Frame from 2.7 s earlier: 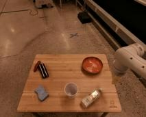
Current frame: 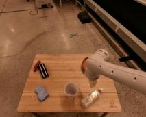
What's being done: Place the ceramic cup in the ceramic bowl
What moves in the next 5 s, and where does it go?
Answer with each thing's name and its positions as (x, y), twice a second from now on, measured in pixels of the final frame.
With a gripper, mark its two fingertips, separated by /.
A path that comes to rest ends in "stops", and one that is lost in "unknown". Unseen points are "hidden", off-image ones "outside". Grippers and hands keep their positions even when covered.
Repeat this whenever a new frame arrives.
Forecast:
robot's right gripper: (91, 84)/(84, 72) (84, 86)/(76, 76) (79, 88)/(72, 79) (77, 83)/(74, 80) (77, 73)/(75, 71) (78, 72)/(74, 66) (79, 80)/(69, 68) (79, 83)/(67, 72) (78, 81)/(66, 71) (75, 85)/(62, 75) (70, 88)/(57, 79)

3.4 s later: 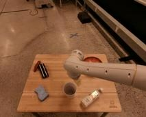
translucent plastic cup: (70, 90) (70, 90) (70, 90) (70, 90) (70, 90) (71, 89) (75, 82) (81, 75) (86, 70) (93, 67) (95, 66)
robot's right gripper: (78, 82)/(68, 72) (78, 82)/(66, 71) (76, 84)/(63, 73) (70, 88)/(57, 79) (70, 88)/(57, 80) (70, 86)/(65, 83) (70, 76)/(69, 75) (77, 69)/(76, 68) (83, 63)/(82, 63) (90, 60)/(89, 59) (94, 62)/(89, 58)

